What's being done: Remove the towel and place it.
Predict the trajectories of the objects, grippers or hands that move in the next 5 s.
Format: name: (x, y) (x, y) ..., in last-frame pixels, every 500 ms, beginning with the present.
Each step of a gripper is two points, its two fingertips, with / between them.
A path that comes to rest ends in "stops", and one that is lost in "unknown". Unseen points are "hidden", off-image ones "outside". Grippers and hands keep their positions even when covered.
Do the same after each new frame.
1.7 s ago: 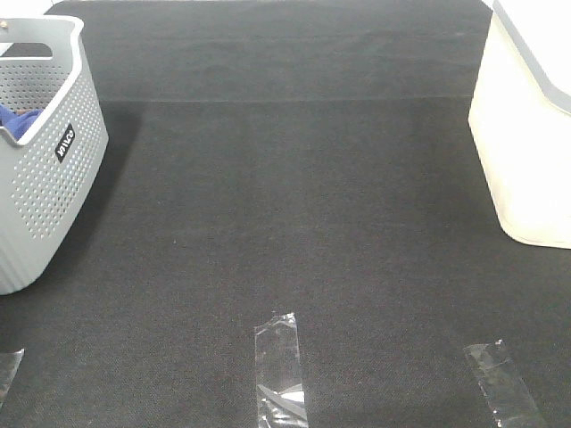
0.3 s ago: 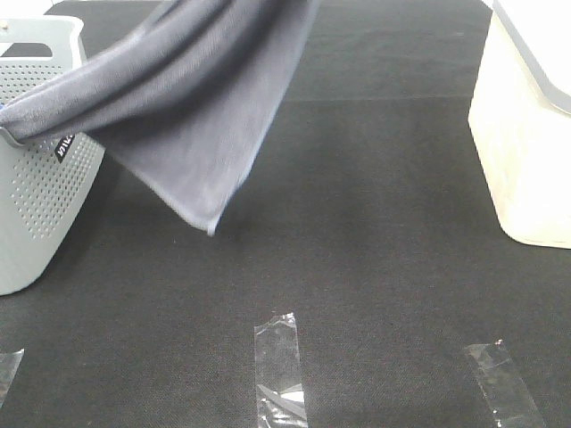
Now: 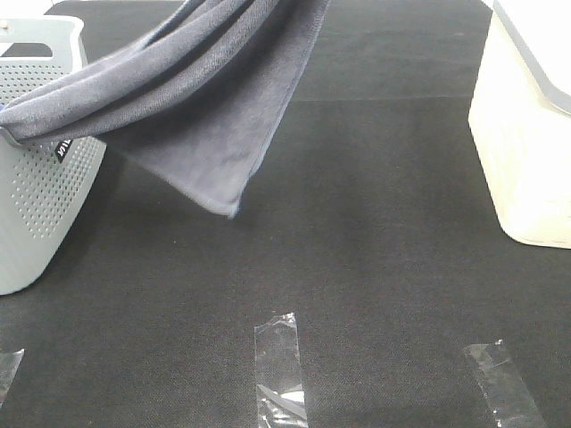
grey-purple towel: (192, 89) (198, 93) (202, 85) (202, 86) (202, 86) (202, 85) (203, 86) (208, 109) (221, 105) (273, 55) (287, 81)
right gripper: outside (434, 99)/(439, 117) (298, 196)/(302, 214) (272, 192)/(276, 208) (257, 189)/(260, 204) (257, 187)/(260, 203) (265, 182)/(267, 197) (272, 173)/(274, 183) (324, 142)/(327, 152) (459, 29)/(463, 35) outside

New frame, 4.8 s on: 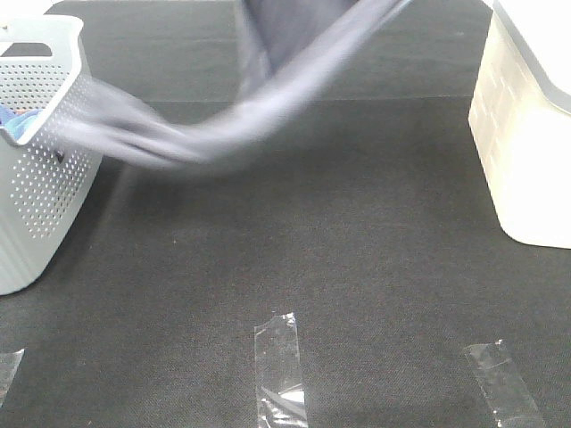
grey-purple towel: (245, 85) (348, 76) (324, 114) (300, 151) (299, 143) (292, 93) (280, 78) (295, 107) (299, 156) (299, 169) (308, 227)
left gripper: outside outside outside (145, 64)/(153, 62) (173, 58)/(180, 55) outside outside (156, 86)/(164, 83) (162, 133)/(171, 130) (141, 200)/(151, 198) (107, 321)/(118, 319)
right gripper: outside outside outside (441, 74)/(448, 77) (409, 51)/(416, 53) outside outside (427, 68)/(435, 70) (439, 106)/(447, 108) (470, 173)/(479, 176) (521, 280)/(530, 285)

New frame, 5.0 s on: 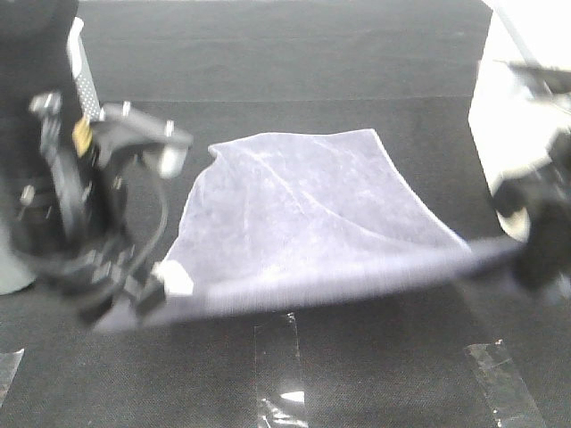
grey-purple towel: (308, 227) (323, 274) (336, 309) (337, 310) (337, 310) (337, 310) (337, 310) (334, 310) stops
left gripper: (107, 321)/(118, 319) outside outside outside outside outside outside outside outside (134, 415)/(196, 419) (108, 262)/(163, 261)
right gripper: (521, 280)/(530, 285) outside outside outside outside outside outside outside outside (533, 349)/(549, 368) (492, 286)/(508, 305)

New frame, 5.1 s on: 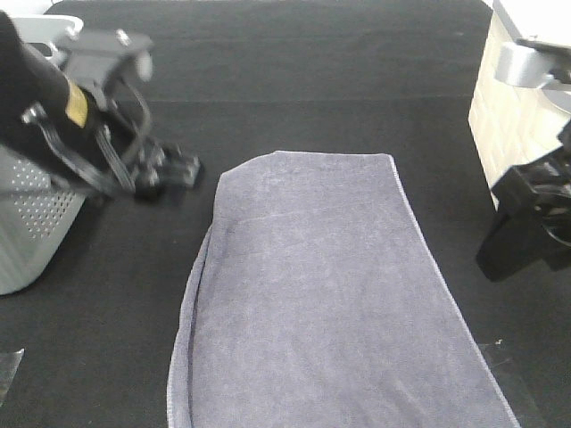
grey-purple towel: (330, 309) (330, 309) (330, 309) (330, 309) (332, 310) (337, 313) stops
left gripper: (98, 201)/(150, 198) (115, 167)/(164, 166) (170, 160)/(216, 160) (204, 180)/(245, 180) (223, 191)/(255, 190) (262, 186)/(277, 186) (307, 196)/(315, 198) (337, 218)/(345, 221) (327, 221)/(341, 227) (296, 195)/(324, 205) (278, 179)/(313, 192)
right gripper: (476, 260)/(492, 280) (445, 224)/(457, 241) (438, 220)/(449, 237) (438, 220)/(449, 237) (438, 221)/(449, 238) (439, 223)/(450, 240) (441, 225)/(452, 242) (444, 230)/(456, 247) stops

